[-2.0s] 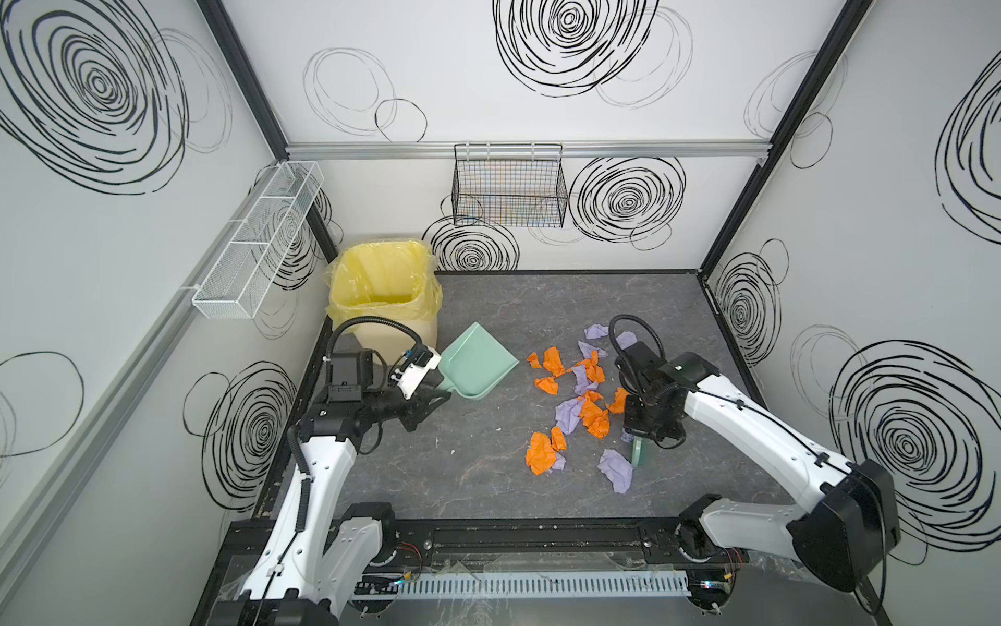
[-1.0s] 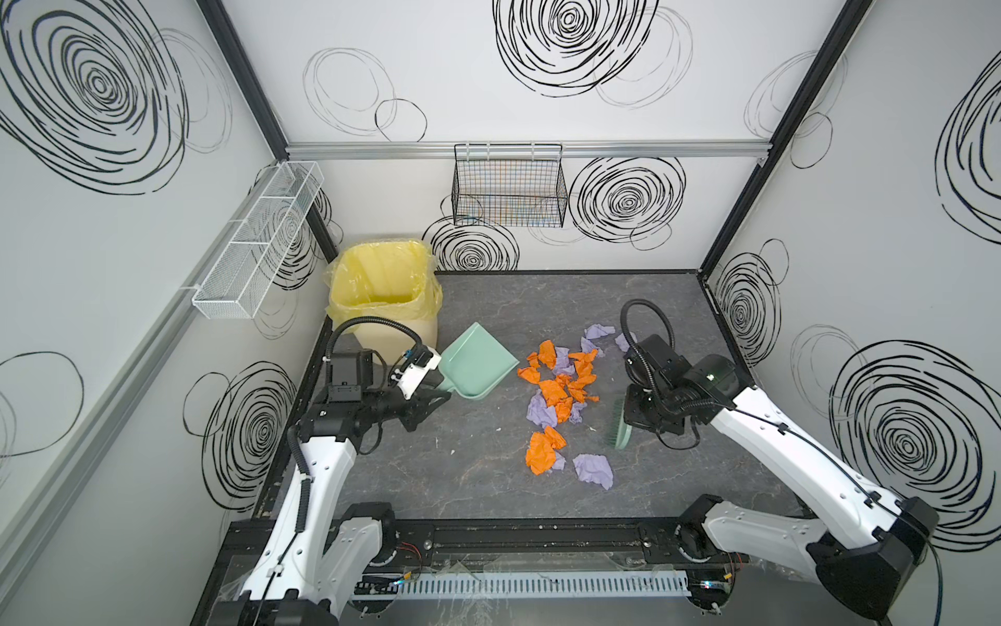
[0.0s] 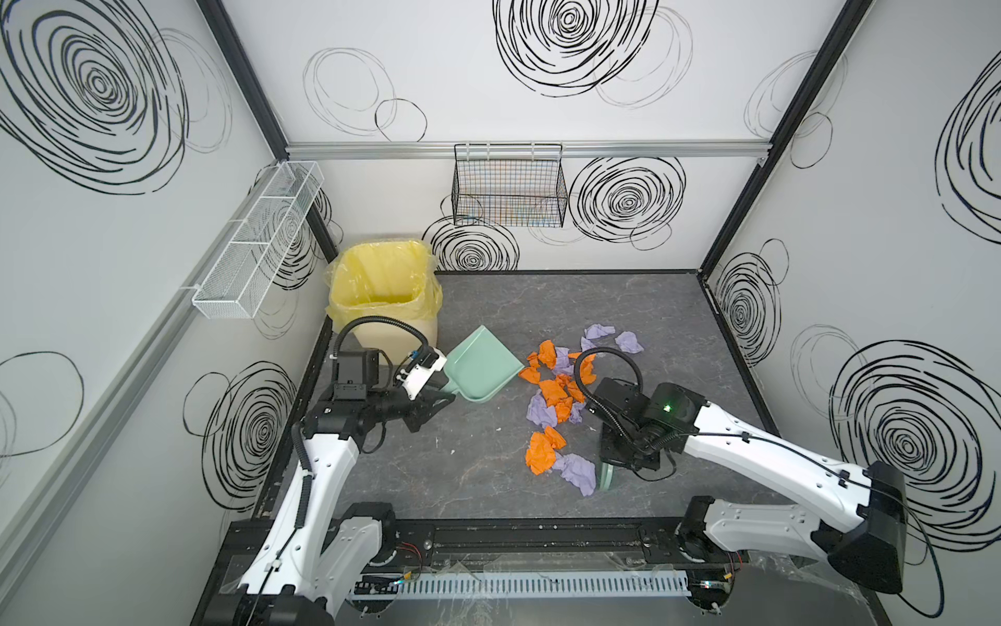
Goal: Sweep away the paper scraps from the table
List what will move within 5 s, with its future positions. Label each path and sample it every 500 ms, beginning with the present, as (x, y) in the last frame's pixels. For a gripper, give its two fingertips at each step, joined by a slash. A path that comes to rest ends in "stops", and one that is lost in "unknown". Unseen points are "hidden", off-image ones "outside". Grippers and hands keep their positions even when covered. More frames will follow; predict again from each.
green dustpan: (479, 366) (479, 366) (479, 366) (476, 376) (469, 403) (449, 440) (448, 443) (463, 441) (484, 440) (502, 434) (512, 428)
green hand brush: (608, 465) (574, 429) (579, 443) (559, 461) (557, 420) (594, 358) (633, 335) (621, 340) (587, 367) (566, 388) (554, 399)
orange paper scrap: (540, 454) (511, 443) (511, 443) (506, 435) (494, 410) (491, 408) (491, 408) (495, 408) (514, 407) (520, 412) (513, 417)
orange paper scrap: (555, 438) (543, 438) (547, 432) (549, 428) hidden (551, 429) (551, 429) (551, 429) (556, 431) (561, 446) (562, 460)
orange paper scrap: (560, 402) (555, 396) (557, 398) (557, 398) (557, 398) (558, 399) (558, 399) (558, 399) (558, 400) (558, 419) (559, 436)
orange paper scrap: (576, 388) (571, 385) (579, 387) (577, 387) (572, 387) (580, 391) (580, 391) (580, 391) (579, 391) (579, 411) (577, 427)
orange paper scrap: (583, 365) (579, 363) (580, 363) (583, 363) (582, 363) (583, 363) (583, 363) (580, 366) (563, 381) (548, 399) (533, 403)
orange paper scrap: (547, 354) (547, 354) (547, 354) (547, 354) (547, 354) (547, 354) (547, 354) (545, 354) (531, 355) (516, 363) (513, 362)
purple paper scrap: (579, 473) (538, 473) (538, 473) (526, 464) (523, 437) (522, 434) (522, 434) (524, 434) (532, 438) stops
purple paper scrap: (541, 410) (541, 410) (540, 407) (538, 407) (537, 407) (538, 407) (538, 407) (538, 407) (541, 408) (539, 427) (537, 443)
purple paper scrap: (576, 412) hidden (577, 410) hidden hidden (577, 413) (577, 413) (577, 413) (577, 413) (584, 429) (591, 440)
purple paper scrap: (563, 362) (563, 362) (563, 362) (563, 362) (563, 362) (563, 362) (563, 362) (561, 363) (548, 371) (525, 381) (509, 382)
purple paper scrap: (627, 341) (627, 341) (627, 341) (627, 341) (627, 341) hidden (627, 343) (630, 344) hidden hidden (538, 410)
robot's left gripper: (449, 388)/(455, 396) (448, 388)/(454, 396) (448, 388)/(454, 396) (445, 394)/(451, 402) (435, 415)/(440, 424) (415, 438)/(417, 449) (414, 442)/(417, 453) (429, 443)/(432, 453) (450, 443)/(453, 453) (471, 433)/(475, 442) (480, 427)/(483, 436)
robot's right gripper: (611, 458)/(616, 460) (578, 427)/(582, 428) (589, 443)/(593, 444) (565, 465)/(570, 464) (567, 417)/(571, 417) (603, 364)/(607, 365) (640, 320)/(644, 320) (620, 333)/(623, 331) (591, 354)/(594, 352) (565, 381)/(568, 379) (556, 393)/(560, 391)

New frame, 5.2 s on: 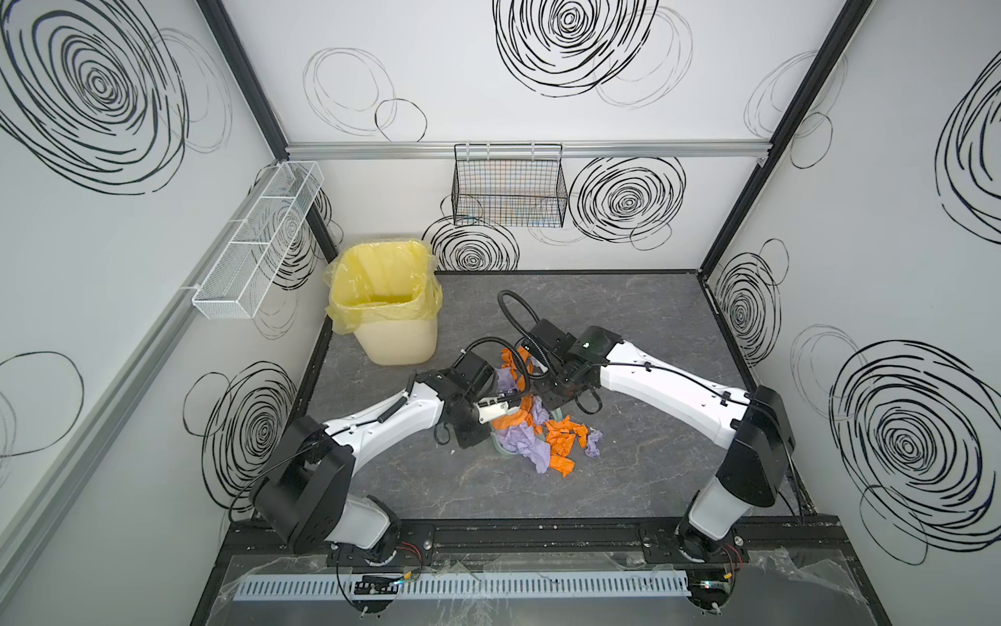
green dustpan: (515, 426) (519, 419) (524, 405) (520, 378) (508, 350) (469, 317) (427, 297) (386, 278) (365, 268) (364, 257) (353, 249)
green hand brush: (551, 401) (547, 376) (574, 355) (597, 361) (616, 368) (613, 375) (610, 381) (608, 388) (607, 391) (607, 389) (605, 380)
orange paper scrap: (508, 418) (510, 410) (513, 401) (504, 375) (489, 346) (448, 314) (410, 296) (372, 277) (356, 269) hidden hidden
orange paper scrap: (560, 441) (572, 434) (580, 426) stops
orange paper scrap: (576, 430) (552, 419) (560, 405) (551, 400) (544, 398) stops
orange paper scrap: (527, 401) (521, 372) (513, 362) hidden hidden (522, 371) stops
orange paper scrap: (519, 382) (521, 393) (529, 393) (523, 367) (510, 339) (471, 306) (432, 288) (394, 271) (378, 264) (396, 274) hidden
purple paper scrap: (529, 444) (527, 427) (530, 415) (523, 389) (510, 361) (469, 328) (429, 309) (390, 290) (370, 282) (378, 273) hidden
purple paper scrap: (536, 448) (549, 444) (554, 430) (549, 426) stops
purple paper scrap: (538, 410) (532, 398) (546, 387) (554, 382) stops
robot's left gripper: (482, 426)/(486, 435) (490, 419)/(494, 428) (493, 409)/(497, 418) (492, 389)/(495, 398) (475, 361)/(479, 371) (430, 326)/(434, 337) (374, 294)/(380, 304) (335, 269)/(342, 278) (322, 263)/(327, 273) (327, 253)/(330, 265) (316, 248)/(319, 261)
robot's right gripper: (552, 395)/(556, 393) (555, 376)/(559, 374) (581, 354)/(585, 353) (627, 354)/(631, 354) (625, 373)/(629, 373) (622, 380)/(626, 380) (618, 389)/(622, 389) (616, 396)/(620, 396) (615, 394)/(619, 394) (617, 392)/(620, 392) (615, 380)/(619, 380)

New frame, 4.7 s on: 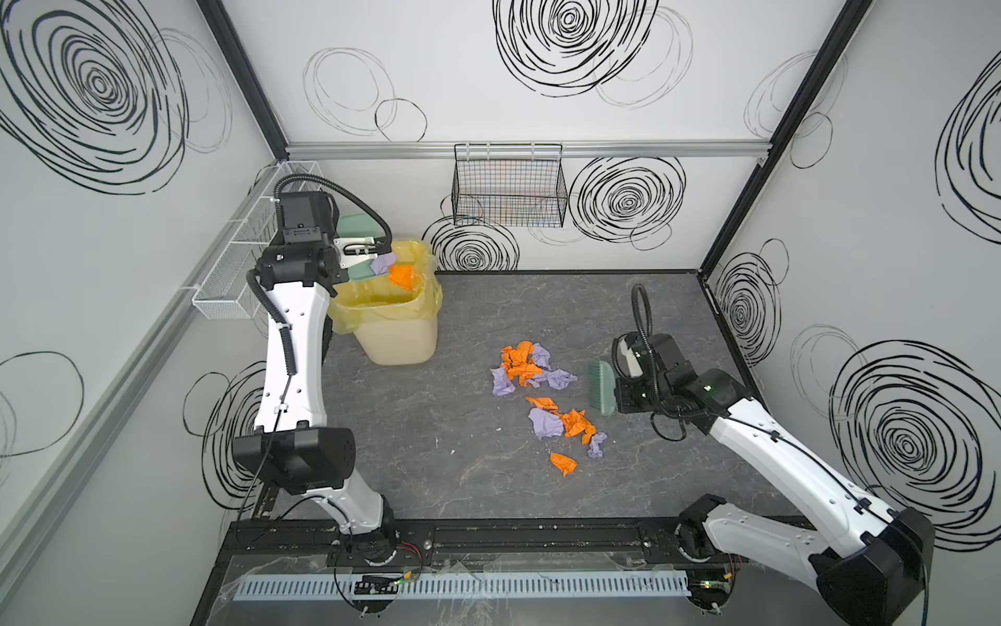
green dustpan: (360, 249) (349, 249) (385, 260) (430, 341) (451, 372) (467, 387) (469, 398) (472, 404) stops
green hand brush: (607, 388) (604, 374) (557, 330) (509, 343) (525, 360) (556, 369) (583, 346) (607, 430) (602, 469) (593, 440) (595, 409)
orange paper scrap: (563, 463) (563, 463) (563, 463) (563, 463) (563, 463) (563, 463) (563, 463) (563, 463) (561, 463) (554, 451) (555, 442)
orange paper scrap: (522, 371) (522, 371) (522, 371) (525, 372) (539, 379) (541, 395) (557, 380) stops
orange paper scrap: (518, 355) (518, 355) (518, 355) (515, 360) hidden hidden (549, 365) stops
purple paper scrap: (502, 382) (502, 382) (502, 382) (502, 382) (513, 393) (521, 406) stops
purple paper scrap: (540, 357) (540, 357) (540, 357) (541, 365) (551, 380) (565, 393) hidden (563, 357) stops
purple paper scrap: (557, 379) (557, 379) (557, 379) (557, 379) (566, 385) (585, 397) (590, 398) (590, 398) (590, 398) (593, 396) hidden
robot's left gripper: (323, 244)/(326, 256) (307, 247)/(310, 259) (342, 267)/(348, 280) (396, 356)/(400, 368) (411, 376)/(415, 387) (435, 389)/(437, 400) (436, 399)/(438, 410) (438, 405)/(441, 416) stops
robot's right gripper: (617, 392)/(620, 392) (614, 380)/(618, 379) (573, 338)/(576, 338) (512, 340)/(515, 341) (538, 362)/(540, 364) (572, 383)/(575, 385) (602, 359)/(605, 360) (635, 446)/(637, 446) (625, 477)/(627, 478) (610, 451)/(613, 452) (612, 418)/(615, 419)

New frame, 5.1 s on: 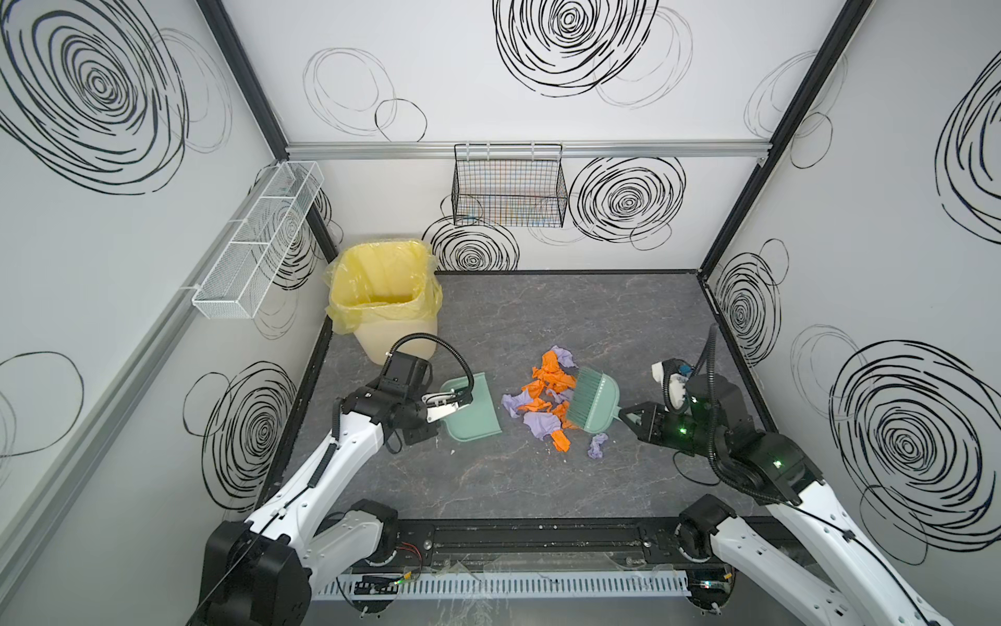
green dustpan: (468, 407) (468, 407) (466, 408) (465, 409) (466, 415) (469, 423) (474, 421) (479, 416) (482, 412) stops
green hand brush: (599, 402) (641, 441) (641, 444) (606, 438) (606, 398) (632, 375) (644, 392) (624, 392) (609, 393) (584, 395) (547, 398)
orange paper scrap: (571, 416) (574, 418) (574, 418) (573, 417) (561, 405) (561, 404) (561, 404) (561, 404) (561, 405) (553, 416) (532, 440)
orange paper scrap: (536, 405) (536, 405) (536, 405) (536, 405) (530, 402) (530, 402) (530, 402) (530, 402) (530, 402) (522, 402) (515, 413)
orange paper scrap: (557, 380) (557, 380) (557, 380) (556, 380) (550, 374) (549, 374) (549, 374) (549, 374) (548, 374) (533, 373) (511, 372)
orange paper scrap: (549, 363) (549, 363) (549, 363) (549, 362) (549, 356) (549, 355) (549, 355) (549, 355) (548, 355) (539, 360) (529, 365)
purple paper scrap: (541, 424) (541, 424) (541, 424) (541, 424) (536, 421) (536, 421) (536, 421) (536, 421) (536, 421) (526, 420) (503, 420)
purple paper scrap: (596, 444) (596, 444) (596, 444) (578, 440) (573, 426) stops
purple paper scrap: hidden (594, 394) (594, 394) (594, 394) (591, 391) (591, 391) (591, 392) (587, 392) (582, 393) (557, 397) (524, 405)
robot's left gripper: (434, 410)/(437, 420) (435, 411)/(438, 421) (434, 411)/(437, 421) (432, 411)/(435, 421) (432, 420)/(435, 430) (435, 424)/(437, 434) (441, 421)/(443, 431) (448, 412)/(449, 421) (447, 410)/(449, 419) (450, 408)/(452, 417) (457, 407)/(458, 416)
robot's right gripper: (620, 414)/(623, 415) (659, 451)/(663, 452) (654, 448)/(658, 449) (619, 441)/(623, 442) (612, 401)/(615, 402) (649, 367)/(653, 368) (642, 393)/(647, 393) (610, 385)/(614, 384) (604, 388)/(608, 387) (581, 391)/(585, 389) (538, 396)/(542, 395)

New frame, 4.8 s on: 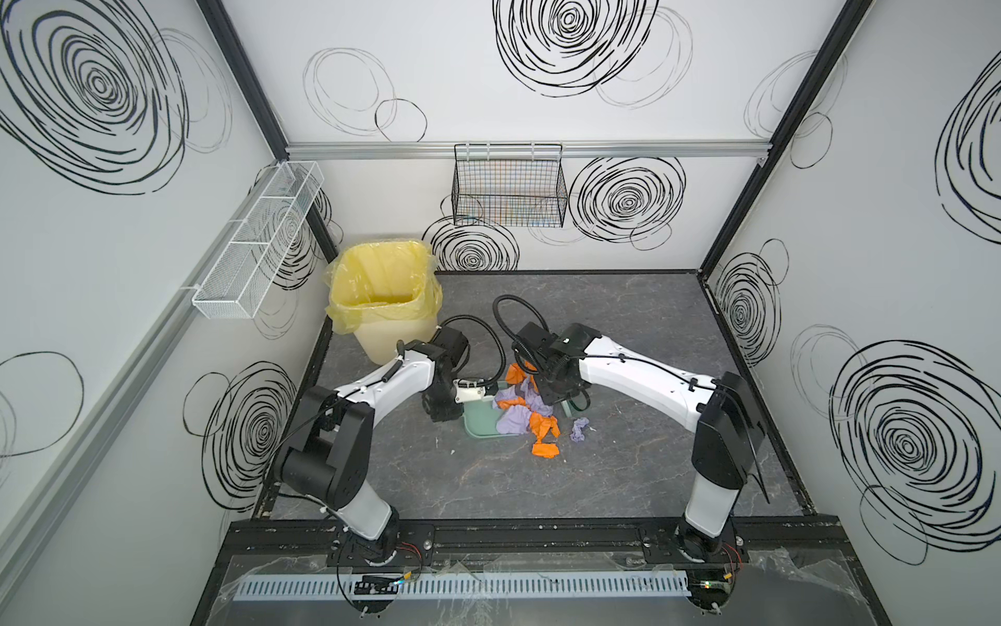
green dustpan: (488, 410) (490, 410) (490, 410) (478, 407) (459, 403) (457, 390) (473, 391) (489, 393) (496, 392) (504, 390) (510, 384)
green hand brush: (563, 396) (529, 400) (529, 391) (571, 352) (583, 337) (574, 338) (548, 355) (521, 371) (540, 369) (561, 364) (586, 365)
orange paper scrap: (543, 426) (521, 455) (515, 463) stops
orange paper scrap: (513, 402) (517, 426) (518, 436) (507, 429) (491, 423) (490, 408) (506, 413) (523, 418) (530, 420) (536, 423) (540, 417)
orange paper scrap: (519, 374) (501, 370) (500, 371) (499, 371) (496, 371) (496, 371) (497, 378) (497, 385) (507, 382) (518, 379) (527, 370)
purple paper scrap: (513, 419) (492, 421) (486, 421) (475, 417) (456, 413) (454, 401) (469, 403) (484, 405) (491, 404) (498, 403) (503, 396)
purple paper scrap: (507, 396) (492, 405) (489, 405) (487, 398) (469, 393) (465, 385) (475, 389) (486, 393) (493, 390) (499, 387) (504, 379)
purple paper scrap: hidden hidden hidden (555, 360) (555, 358) (555, 358) hidden hidden hidden hidden (556, 395)
purple paper scrap: (535, 401) (511, 411) (507, 412) (497, 410) (478, 404) (477, 393) (490, 397) (503, 402) (512, 402) (521, 401) (528, 394)
robot's left gripper: (454, 407)/(455, 416) (459, 407)/(460, 417) (458, 410)/(459, 419) (446, 407)/(448, 416) (426, 405)/(429, 413) (424, 393)/(427, 401) (443, 393)/(445, 401) (455, 396)/(457, 404) (463, 397)/(466, 405) (474, 398)/(476, 406) (481, 388)/(483, 397)
robot's right gripper: (558, 393)/(562, 391) (521, 398)/(524, 396) (531, 389)/(535, 387) (571, 349)/(575, 348) (583, 335)/(586, 333) (570, 336)/(574, 335) (532, 353)/(535, 351) (518, 372)/(521, 370) (529, 377)/(533, 375) (537, 374)/(541, 373) (587, 362)/(591, 361)

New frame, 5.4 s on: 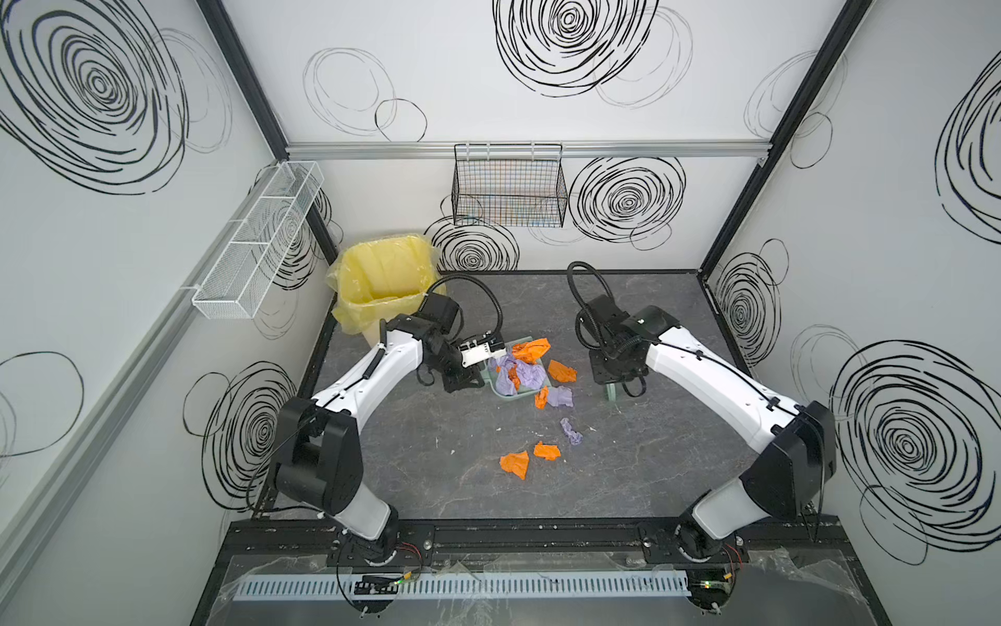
green dustpan: (513, 368) (494, 324) (469, 299) (439, 275) (399, 256) (373, 251) (367, 259) (361, 268) (369, 262) (369, 254) (366, 249)
green hand brush: (612, 376) (623, 388) (620, 393) (618, 397) (617, 399) stops
orange paper scrap: (541, 398) (526, 354) (501, 327) (474, 299) (440, 273) (414, 264) (405, 275) (396, 286) (403, 289) hidden hidden
orange paper scrap: (530, 351) (508, 307) (482, 282) (452, 258) (413, 236) (384, 229) (374, 240) (364, 250) (386, 252) (396, 272) hidden
purple paper scrap: (505, 379) (483, 336) (454, 317) (423, 296) (387, 275) (363, 269) (358, 279) (353, 288) (365, 289) (373, 298) (372, 299)
purple paper scrap: (504, 363) (482, 318) (455, 292) (424, 269) (383, 253) (358, 248) (355, 258) (352, 268) (369, 266) (372, 277) hidden
purple paper scrap: (530, 376) (508, 332) (482, 306) (452, 280) (414, 258) (388, 251) (383, 262) (377, 274) (392, 274) (406, 287) (396, 294)
robot's left gripper: (480, 373)/(482, 382) (457, 335)/(460, 344) (428, 307)/(432, 317) (402, 291)/(407, 299) (363, 271)/(370, 279) (337, 266)/(345, 273) (323, 273)/(331, 280) (320, 275)/(327, 284) (333, 260)/(337, 270) (330, 249)/(331, 261) (327, 237)/(327, 249)
robot's right gripper: (611, 373)/(615, 372) (623, 382)/(627, 382) (620, 387)/(624, 387) (620, 392)/(624, 391) (620, 397)/(624, 397) (618, 399)/(622, 399) stops

